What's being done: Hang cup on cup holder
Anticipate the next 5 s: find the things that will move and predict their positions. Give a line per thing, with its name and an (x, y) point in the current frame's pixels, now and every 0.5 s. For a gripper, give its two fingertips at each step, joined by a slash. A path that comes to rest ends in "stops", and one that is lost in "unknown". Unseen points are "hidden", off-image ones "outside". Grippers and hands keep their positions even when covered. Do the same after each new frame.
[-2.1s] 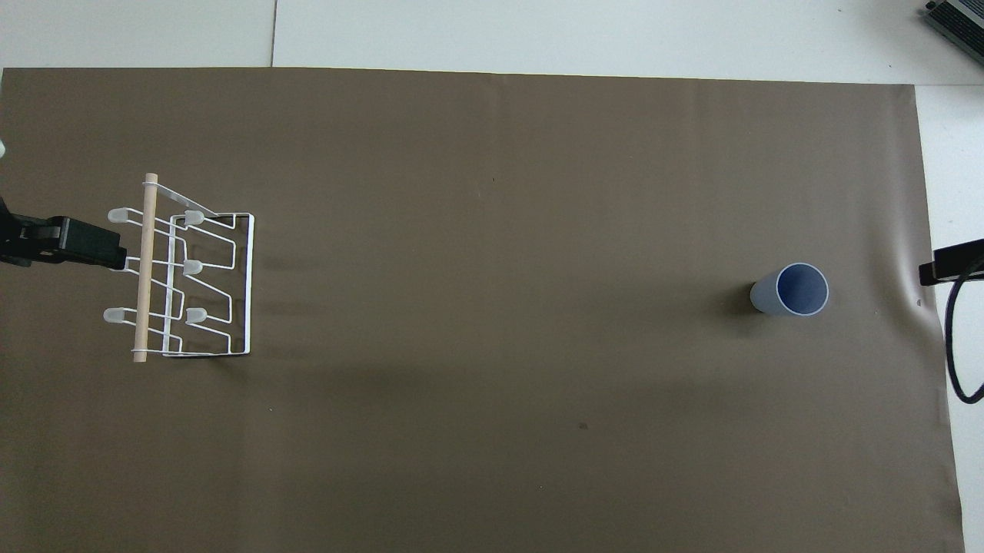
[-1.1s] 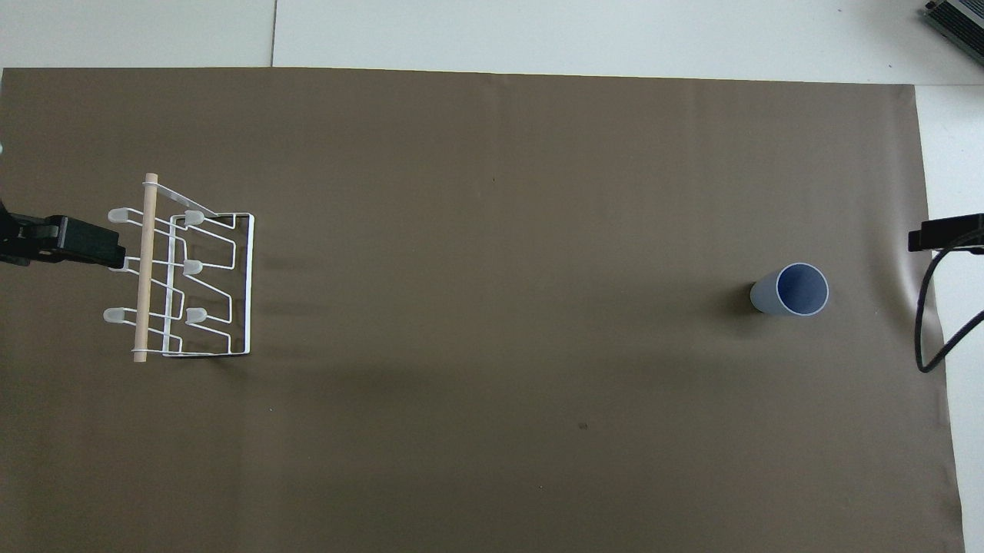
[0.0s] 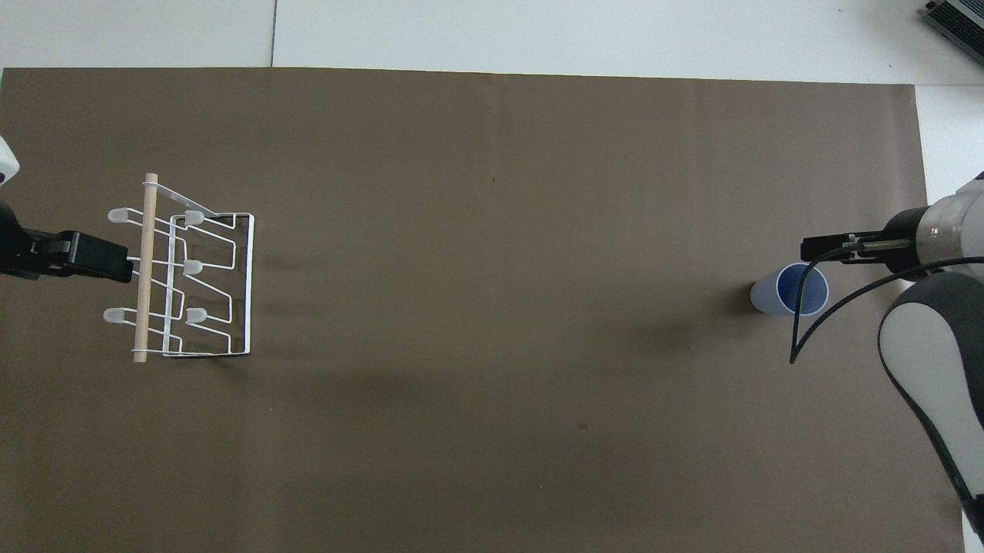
blue plastic cup: (790, 290) (790, 290) (790, 290) (790, 290) (790, 291) (788, 292) (784, 292) (789, 283) (806, 260) (813, 247) (805, 243)
robot's left gripper: (121, 270)/(32, 267) (123, 275)/(35, 273) (129, 278)/(42, 275) (129, 278)/(42, 276) (129, 278)/(42, 276) (129, 278)/(42, 276) (129, 274)/(42, 272) (140, 255)/(65, 276) (163, 240)/(105, 282) (172, 203)/(148, 276) (171, 174)/(172, 259)
robot's right gripper: (875, 249)/(806, 250) (836, 273)/(774, 273) (805, 277)/(746, 279) (792, 288)/(735, 291) (783, 295)/(731, 297) (758, 296)/(751, 296) (757, 295)/(754, 295) (760, 288)/(756, 288) (784, 258)/(781, 258) (791, 246)/(787, 246) (778, 241)/(774, 241)

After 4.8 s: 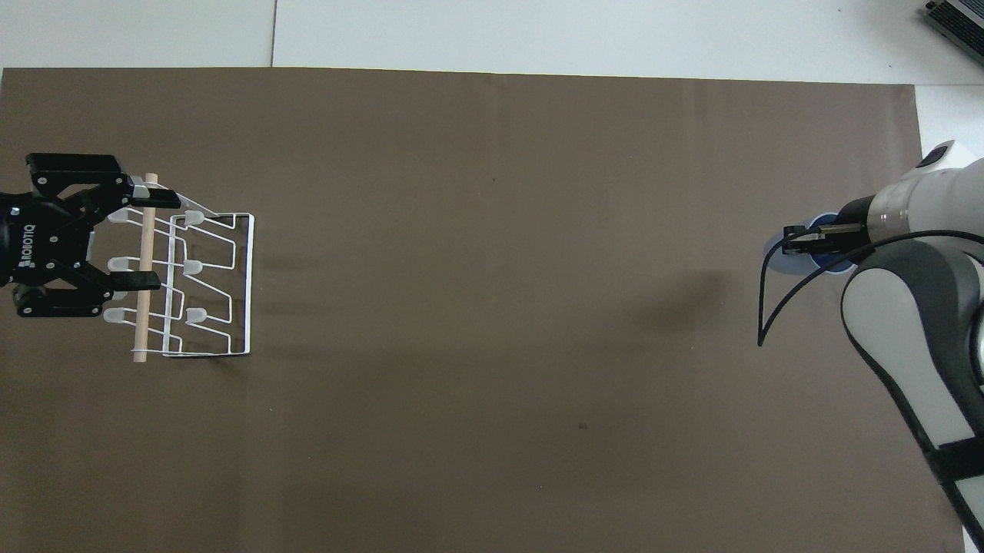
blue plastic cup: (809, 244) (798, 241) (798, 241) (811, 253) (806, 264) (781, 254) (676, 219) (549, 211) (435, 246) (377, 250) (349, 265)
robot's left gripper: (169, 176)/(168, 261) (166, 171)/(170, 257) (166, 171)/(170, 256) (167, 184)/(162, 265) (146, 228)/(100, 280) (124, 262)/(51, 277) (124, 268)/(50, 280) (166, 232)/(120, 279) (248, 178)/(247, 258) (286, 183)/(295, 269) (271, 187)/(282, 277)
robot's right gripper: (778, 241)/(774, 241) (778, 241)/(774, 241) (778, 241)/(774, 241) (791, 253)/(788, 253) (783, 266)/(780, 266) (761, 255)/(758, 254) (664, 207)/(662, 206) (541, 199)/(540, 197) (412, 232)/(410, 230) (327, 262)/(324, 260) (327, 262)/(323, 260)

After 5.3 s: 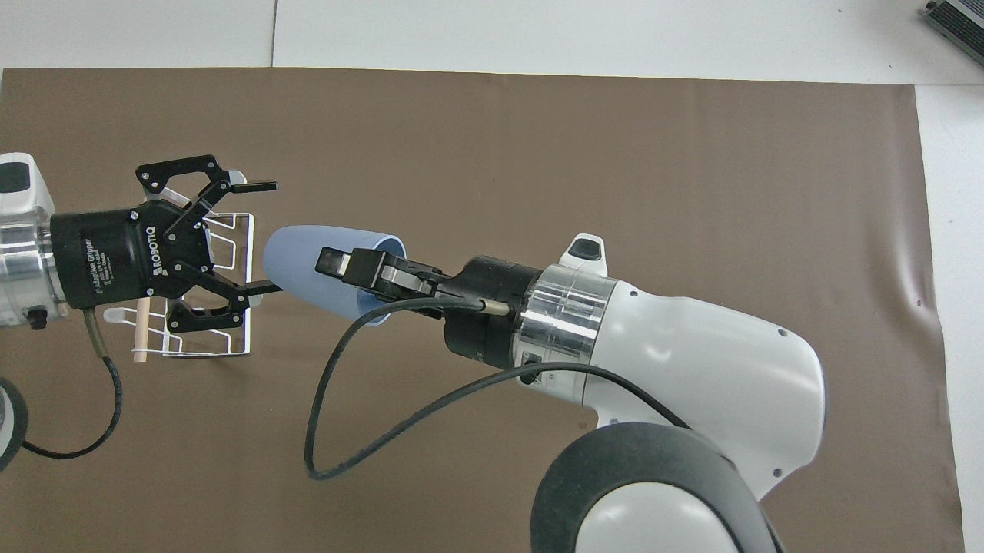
blue plastic cup: (334, 273) (338, 270) (339, 269) (344, 264) (347, 261) (338, 261) (310, 267) (267, 258) (229, 248) (203, 233) (164, 192)
robot's left gripper: (278, 186)/(291, 278) (294, 194)/(303, 287) (306, 202)/(313, 287) (312, 212)/(318, 279) (311, 211)/(317, 279) (304, 210)/(309, 277) (281, 221)/(277, 280) (239, 216)/(224, 267) (214, 202)/(174, 243) (151, 166)/(105, 200) (165, 151)/(118, 176)
robot's right gripper: (329, 259)/(326, 257) (331, 258)/(327, 256) (334, 254)/(331, 253) (340, 249)/(336, 247) (345, 256)/(326, 246) (377, 263)/(323, 233) (418, 231)/(366, 200) (540, 187)/(484, 172) (701, 207)/(631, 219) (862, 218)/(783, 226) (937, 267)/(854, 266)

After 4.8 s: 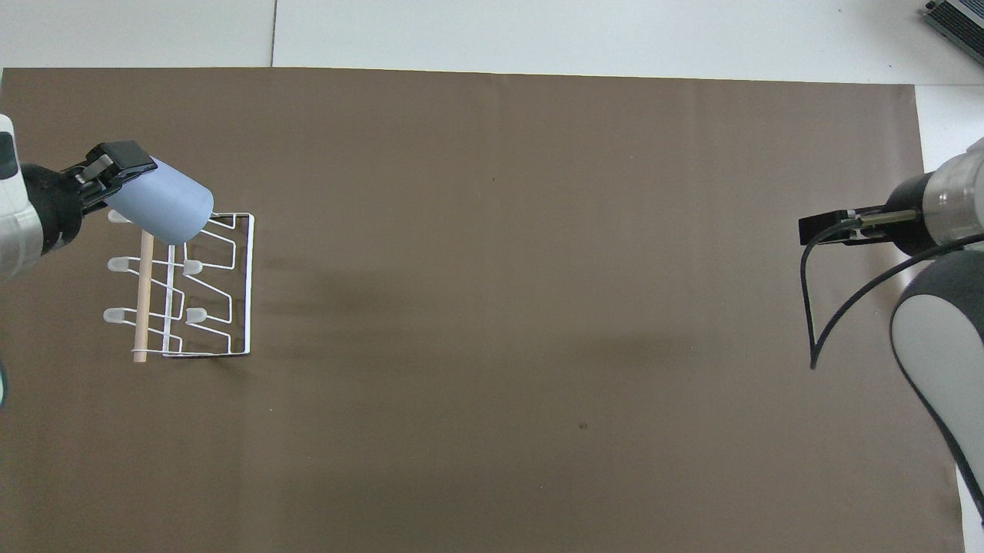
blue plastic cup: (160, 198) (172, 184) (186, 205) (190, 213) (216, 226) stops
robot's left gripper: (155, 154)/(109, 181) (177, 163)/(129, 185) (187, 184)/(140, 203) (194, 190)/(142, 210) (186, 186)/(114, 204) (156, 195)/(73, 203) (122, 225)/(32, 215) (131, 252)/(46, 242) (125, 256)/(39, 247) (103, 269)/(14, 261) (105, 266)/(13, 255)
robot's right gripper: (918, 256)/(837, 257) (956, 276)/(870, 274) (940, 275)/(856, 274) stops

